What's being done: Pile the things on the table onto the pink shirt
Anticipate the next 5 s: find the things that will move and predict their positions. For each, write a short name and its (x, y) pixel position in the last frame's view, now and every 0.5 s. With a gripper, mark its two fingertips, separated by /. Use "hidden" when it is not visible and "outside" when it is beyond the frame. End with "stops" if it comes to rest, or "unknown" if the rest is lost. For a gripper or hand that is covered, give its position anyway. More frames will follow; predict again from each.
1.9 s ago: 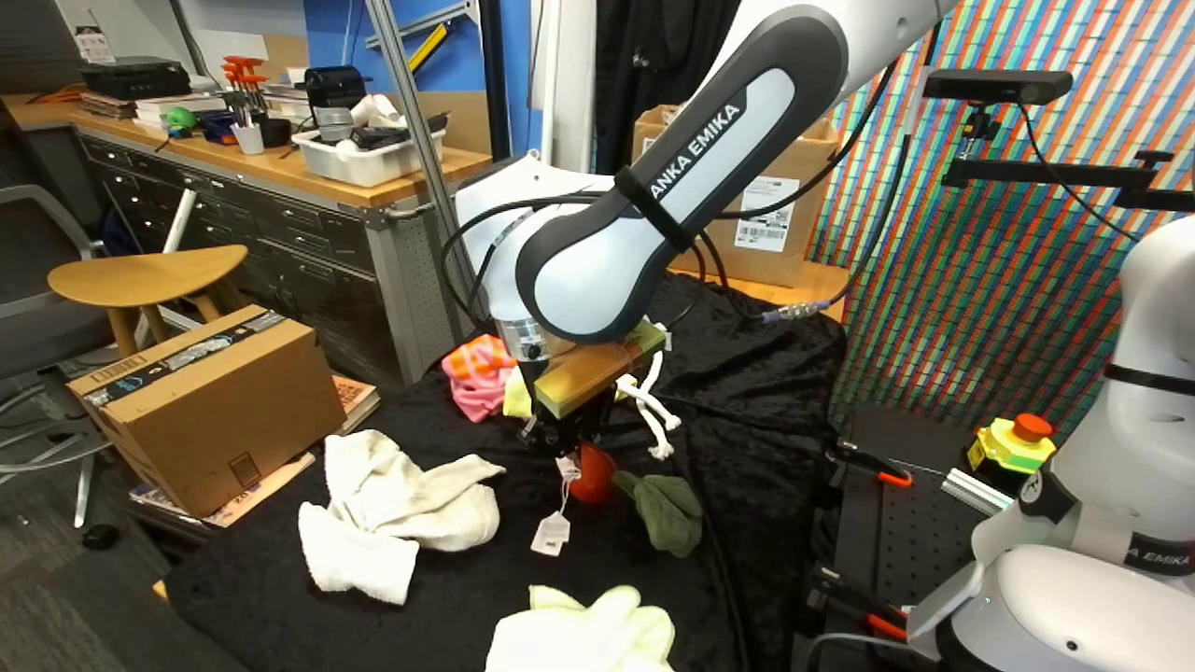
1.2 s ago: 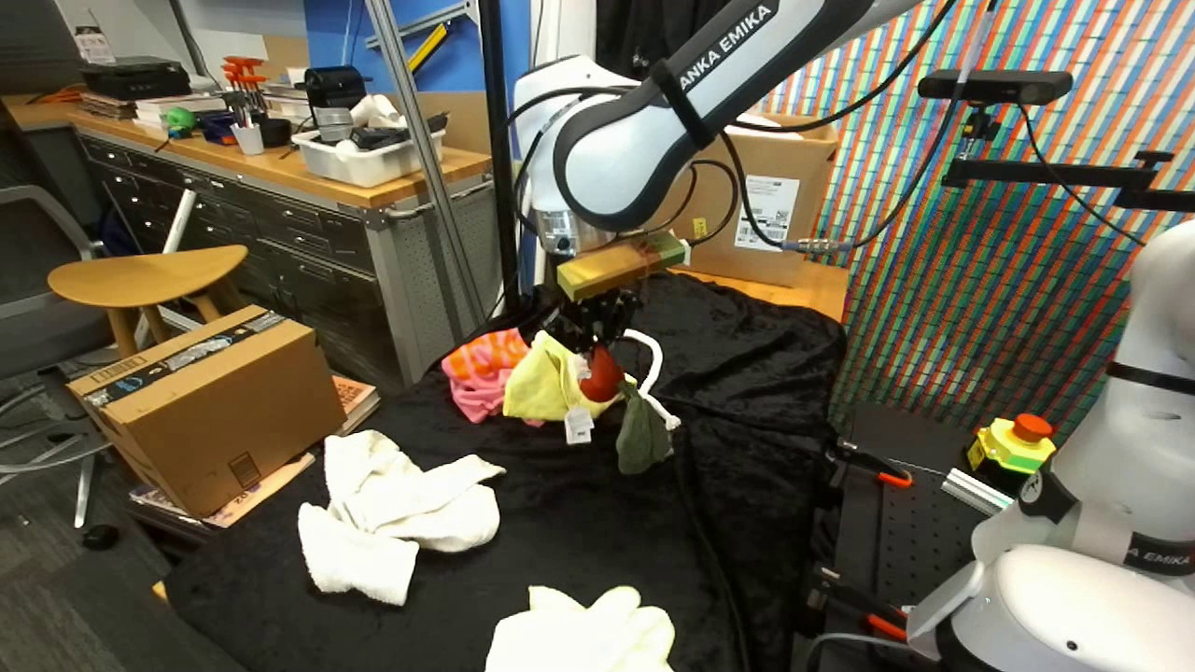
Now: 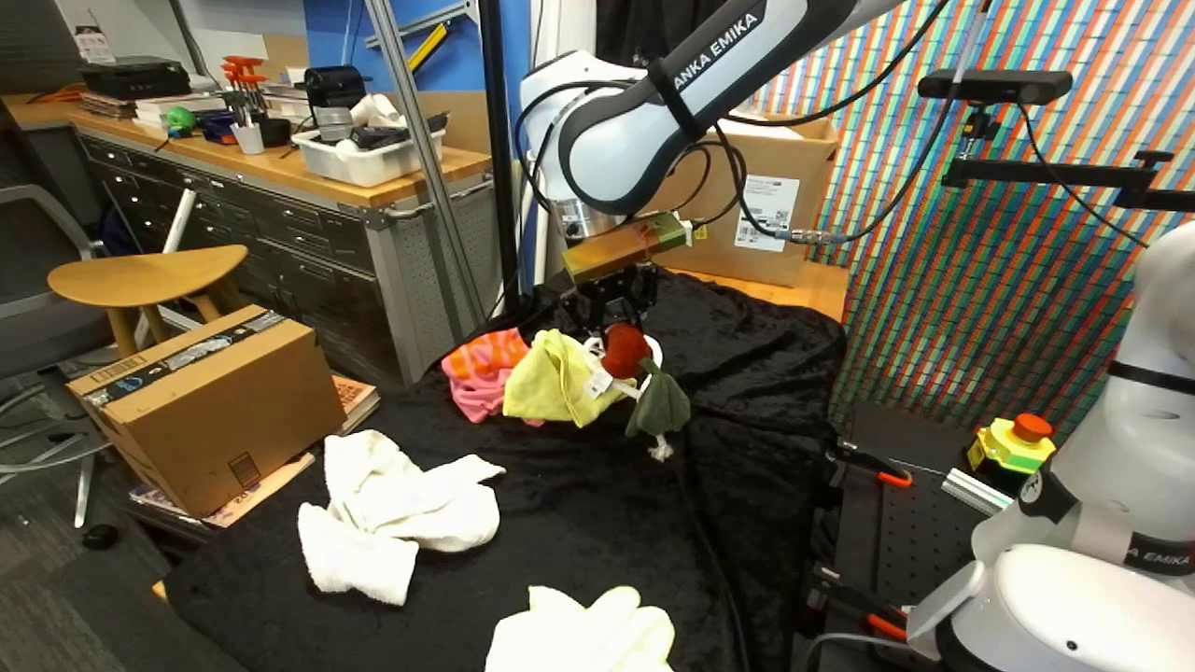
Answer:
gripper: (638, 333)/(608, 346) (649, 327)/(595, 351) (638, 331)/(582, 356) (608, 346)/(545, 382) (548, 361)/(477, 403) (477, 416)/(398, 469) (431, 469)/(359, 547) (409, 463)/(355, 545) (400, 476)/(348, 553) (414, 486)/(367, 557) (433, 485)/(393, 552)

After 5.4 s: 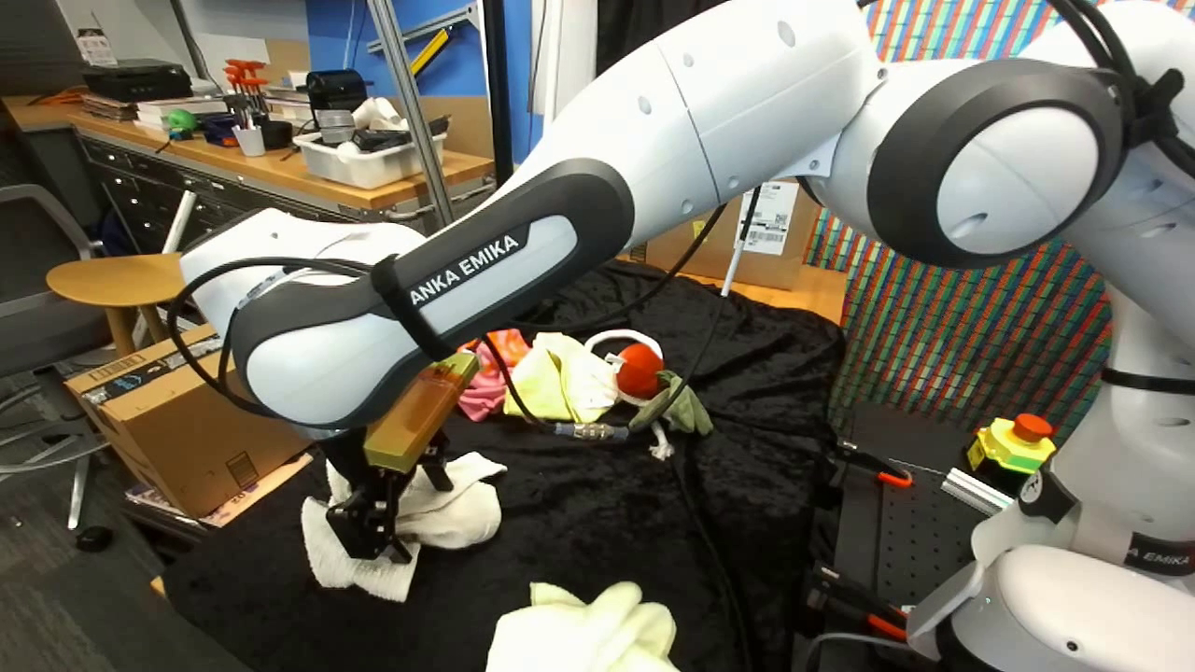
white towel: (394, 513) (401, 515) (396, 475) (391, 433) (408, 388) (487, 341) (544, 316) (561, 346) (569, 385) (566, 413) (566, 413)
gripper: (444, 488)/(406, 554) (454, 496)/(426, 547) (451, 502)/(443, 515) (408, 435)/(402, 442) (456, 340)/(450, 345) (527, 300)/(521, 303) (601, 276)/(594, 278) (633, 307)/(626, 310) (651, 312)/(620, 326) (661, 309)/(606, 335) (633, 362)/(578, 398)

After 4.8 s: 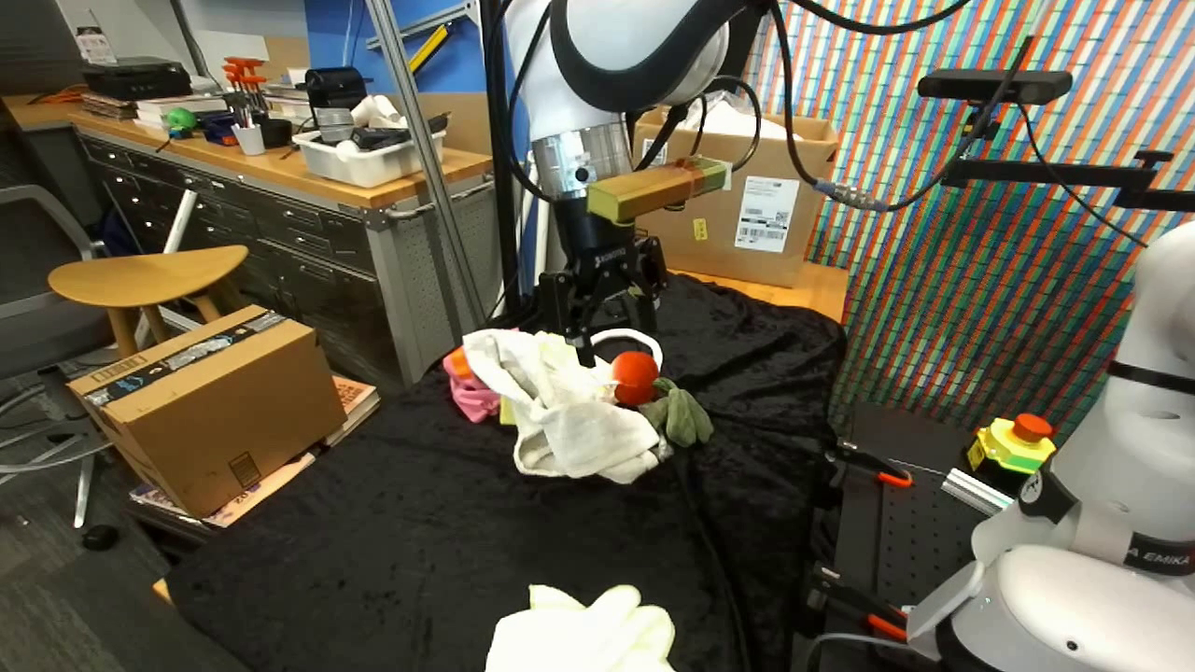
pale green towel: (581, 642) (581, 642) (581, 642) (581, 642) (581, 642) (581, 642) (589, 645) (591, 639) (579, 617) (567, 511) (556, 392)
gripper: (648, 331)/(592, 363) (623, 429)/(576, 481) (606, 533)/(561, 616) (590, 591)/outside (565, 594)/outside (566, 596)/outside (577, 602)/outside (571, 624)/(560, 666) (558, 600)/(556, 608) (534, 438)/(528, 443) (552, 310)/(545, 313)

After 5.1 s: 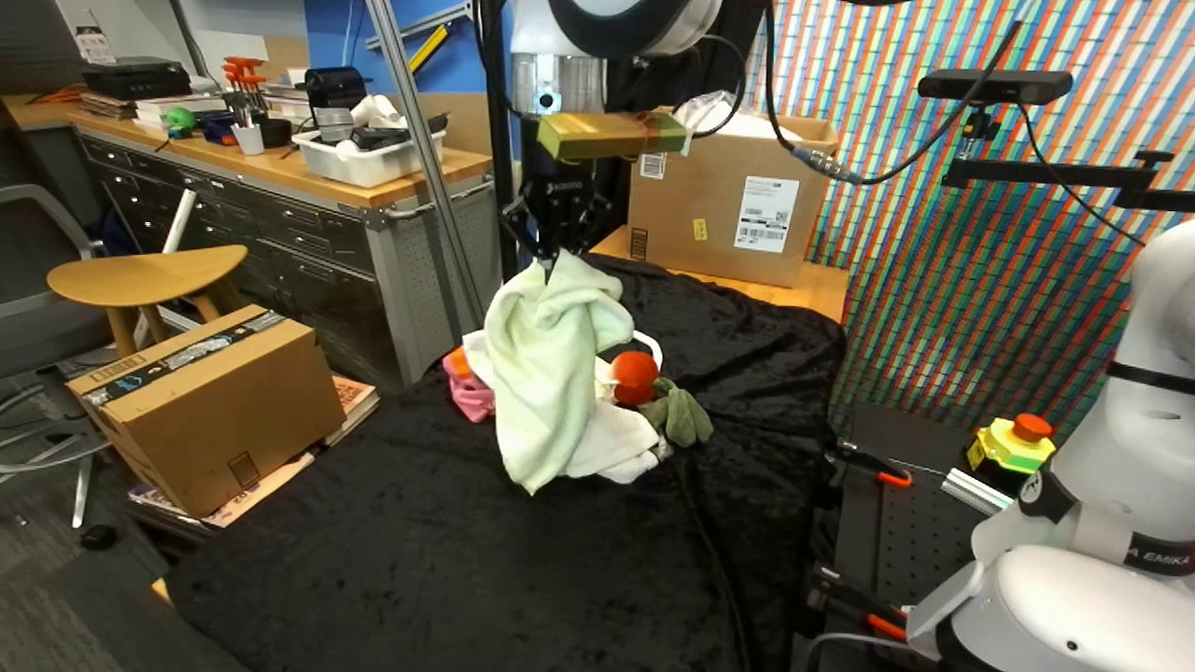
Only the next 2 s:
pale green towel: (553, 360) (555, 376) (556, 392) stops
gripper: (561, 284)/(555, 286) (603, 258)/(586, 261) (640, 273)/(589, 290) (697, 263)/(645, 299) (801, 214)/(785, 253)

